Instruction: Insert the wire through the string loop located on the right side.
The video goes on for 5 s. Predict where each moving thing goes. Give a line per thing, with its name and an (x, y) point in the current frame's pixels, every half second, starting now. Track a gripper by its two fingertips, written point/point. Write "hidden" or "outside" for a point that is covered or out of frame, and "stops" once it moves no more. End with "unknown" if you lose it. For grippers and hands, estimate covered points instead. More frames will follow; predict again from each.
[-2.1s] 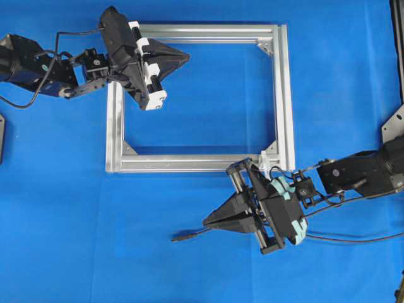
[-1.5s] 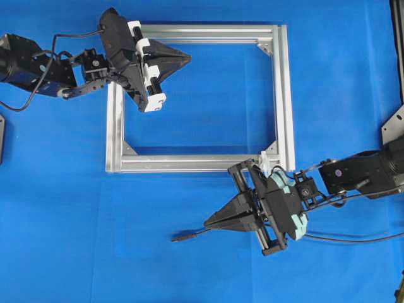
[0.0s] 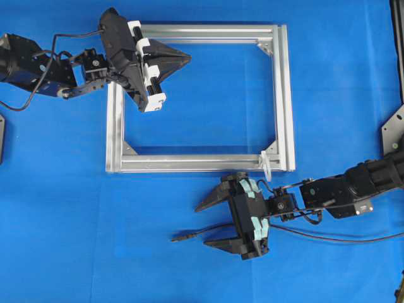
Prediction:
black wire with plug: (288, 231) (288, 230) (287, 229) (287, 229) (288, 227) (288, 227) (288, 227) (288, 227) (292, 224) (311, 210) (337, 192)
robot's right gripper: (203, 247)/(196, 210) (200, 234)/(198, 223) (199, 231)/(199, 230) (199, 233)/(199, 231) (203, 233)/(202, 231) (203, 233)/(202, 231) (203, 233)/(202, 231) (203, 233)/(202, 231) (203, 233)/(202, 232) (250, 221)/(250, 219) (309, 199)/(309, 197)

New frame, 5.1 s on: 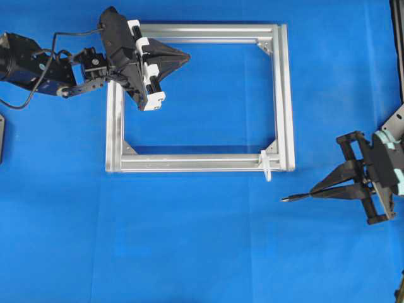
black wire with plug: (343, 187) (343, 181) (342, 169) (341, 165) (341, 165) (341, 165) (341, 165) (340, 165) (331, 168) (323, 171) (323, 171)
robot's left gripper: (187, 57)/(188, 60) (187, 57)/(188, 60) (187, 57)/(188, 60) (187, 57)/(188, 60) (187, 57)/(188, 60) (187, 57)/(188, 60) (187, 57)/(188, 60) (187, 57)/(188, 60) (187, 57)/(188, 60) (187, 58)/(188, 60) (195, 120)/(195, 123)
robot's right gripper: (315, 196)/(314, 195) (317, 189)/(316, 188) (309, 163)/(309, 162) (309, 163)/(309, 162) (309, 163)/(309, 162) (309, 163)/(309, 162) (309, 163)/(309, 162) (308, 163)/(308, 162) (283, 165)/(283, 164) (270, 167)/(270, 166) (270, 167)/(270, 166)

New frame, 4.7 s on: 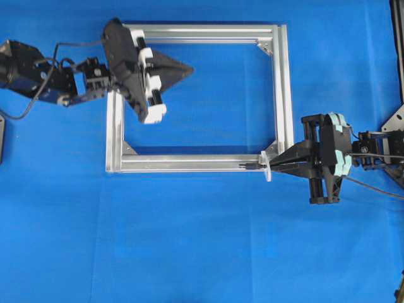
robot's left gripper: (190, 70)/(191, 73) (194, 152)/(194, 155) (202, 172)/(202, 175) (250, 168)/(250, 171) (253, 162)/(252, 176) (256, 147)/(255, 191) (253, 151)/(252, 192) (253, 151)/(252, 191) (252, 151)/(252, 191) (252, 151)/(252, 191) (252, 162)/(252, 180)

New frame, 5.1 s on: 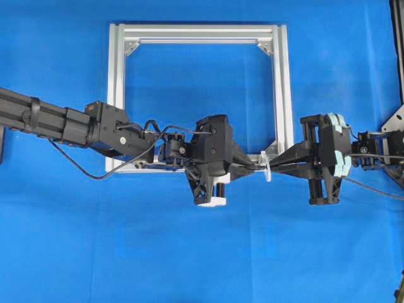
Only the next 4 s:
black wire with plug: (323, 171) (322, 171) (319, 171) (297, 175) (264, 175) (250, 170) (251, 169) (255, 168) (257, 167)
robot's left gripper: (254, 166)/(254, 174) (254, 166)/(254, 172) (247, 166)/(247, 172) (206, 162)/(206, 168) (128, 153)/(128, 160) (98, 150)/(97, 156) (98, 140)/(95, 167) (97, 135)/(93, 172) unknown
robot's right gripper: (269, 168)/(269, 167) (270, 169)/(270, 165) (272, 189)/(270, 148) stops

